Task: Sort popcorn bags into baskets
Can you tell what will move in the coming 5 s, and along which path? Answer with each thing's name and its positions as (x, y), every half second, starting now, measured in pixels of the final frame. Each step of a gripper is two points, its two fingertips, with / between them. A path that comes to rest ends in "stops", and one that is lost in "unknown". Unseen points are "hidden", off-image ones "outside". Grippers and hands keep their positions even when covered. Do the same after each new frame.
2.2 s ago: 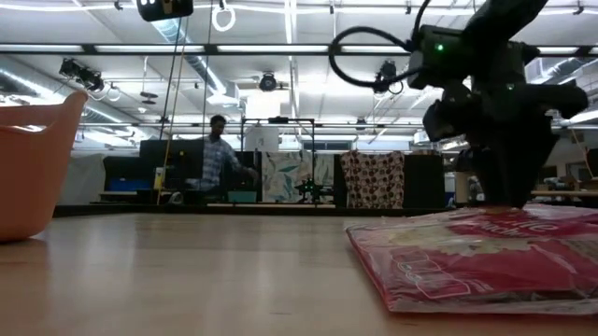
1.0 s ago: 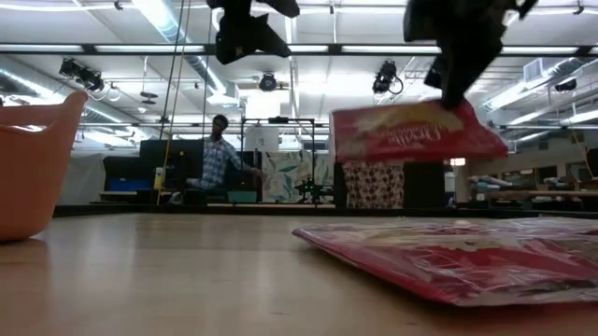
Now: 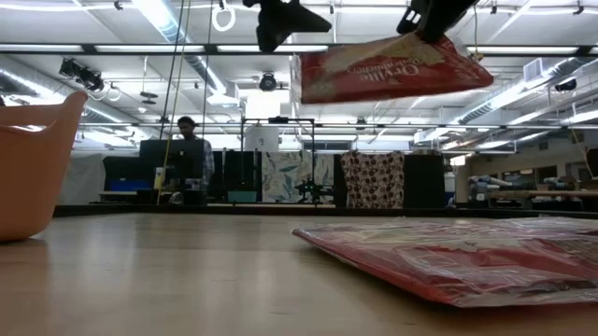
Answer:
robot's left gripper: (330, 24)/outside (316, 27)/outside outside outside outside outside outside (30, 24)/outside outside (200, 8)/outside (201, 12)/outside
robot's right gripper: (427, 40)/(427, 40) outside outside outside outside outside outside outside (443, 56)/(430, 75) (581, 162)/(536, 164) outside/(595, 216)

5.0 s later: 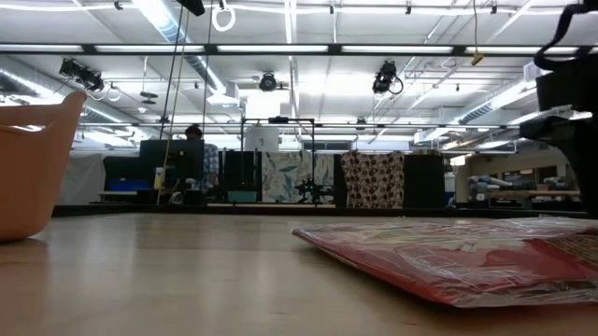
red popcorn bag: (547, 225) (533, 223) (540, 211) (486, 107) (402, 26) (391, 8) (391, 6) (392, 4) hidden hidden (26, 8)
robot's left gripper: (201, 12)/outside (201, 12)/outside outside outside outside outside outside outside outside outside outside
robot's right gripper: outside/(595, 216) outside/(593, 235) outside (557, 107)/(556, 107) outside outside outside outside outside outside outside

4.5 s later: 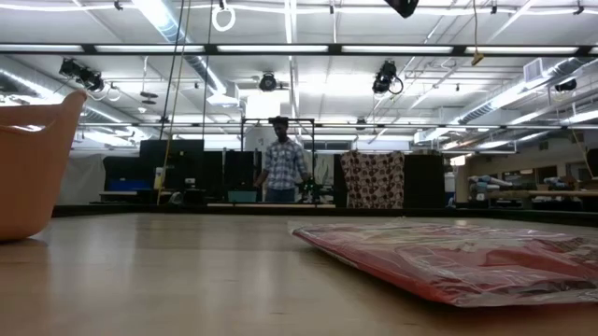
red popcorn bag: hidden (26, 8) hidden hidden (9, 122) stops
red popcorn bag: hidden hidden hidden hidden hidden hidden hidden hidden hidden (483, 221) (404, 219)
robot's left gripper: outside outside outside outside outside outside outside (231, 2)/outside outside outside (282, 51)/(281, 42)
robot's right gripper: outside outside outside/(367, 2) outside/(370, 6) outside/(370, 5) outside/(392, 11) (475, 14)/(450, 47) outside outside (467, 217)/(456, 209) (428, 145)/(423, 145)

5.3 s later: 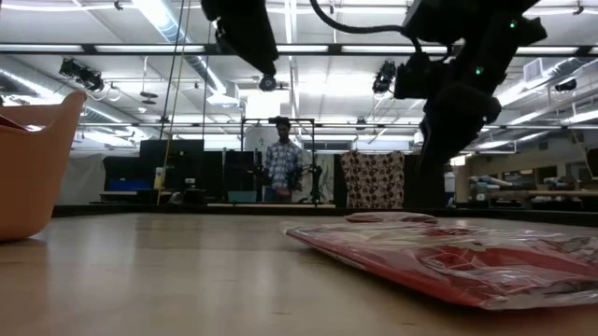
red popcorn bag: (391, 218) (387, 216) (384, 214) (375, 211) (354, 158) (331, 85) (317, 50) (309, 34) (289, 23) hidden (9, 39)
robot's left gripper: (274, 73)/(277, 62) (235, 55)/(238, 33) (218, 26)/outside (200, 12)/outside (241, 23)/outside (283, 8)/outside (290, 4)/outside outside outside outside outside
robot's right gripper: (418, 177)/(417, 177) (419, 192)/(405, 184) (429, 217)/(410, 207) (412, 224)/(410, 223) (388, 151)/(388, 151) (356, 58)/(356, 58) (362, 8)/(362, 8) outside outside outside (344, 13)/(339, 30)

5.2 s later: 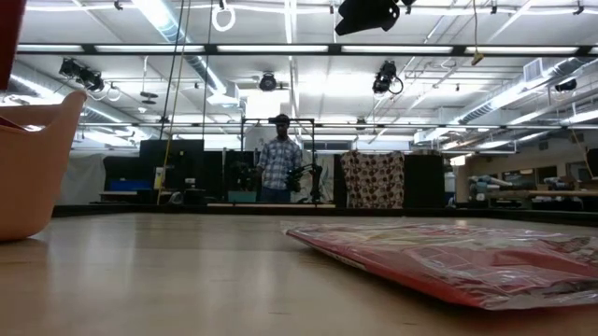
red popcorn bag: (9, 39) (7, 120) stops
red popcorn bag: (467, 263) (467, 263) (467, 263) (467, 263) (460, 263) (427, 237) (374, 172) (351, 100) (342, 33) (320, 13) (322, 5)
robot's left gripper: outside outside outside outside outside outside outside (230, 14)/outside (251, 30)/outside (270, 5)/outside outside
robot's right gripper: (343, 14)/(340, 32) (344, 10)/(340, 30) outside/(342, 20) (455, 107)/(445, 158) (482, 208)/(501, 245) (444, 253)/(447, 257) (390, 175)/(391, 176) (370, 84)/(370, 85) (362, 35)/(362, 36) outside outside

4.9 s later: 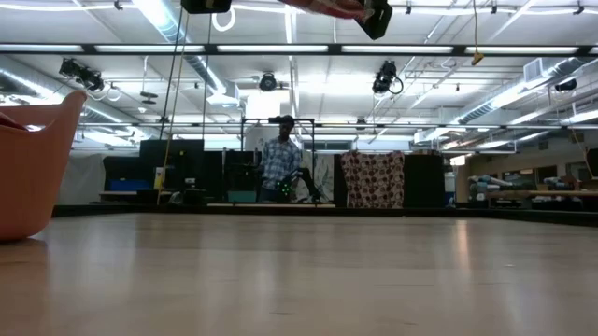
red popcorn bag: (322, 5) hidden hidden hidden (21, 35) hidden hidden hidden hidden hidden hidden
robot's left gripper: outside outside outside outside outside outside (145, 31)/(144, 18) (154, 26)/(154, 25) (144, 38)/(144, 36) (151, 46)/(151, 45) (164, 85)/(164, 83)
robot's right gripper: outside outside outside/(313, 1) outside outside outside/(321, 4) outside outside (411, 27)/(411, 30) (442, 80)/(442, 84) (458, 119)/(459, 122)

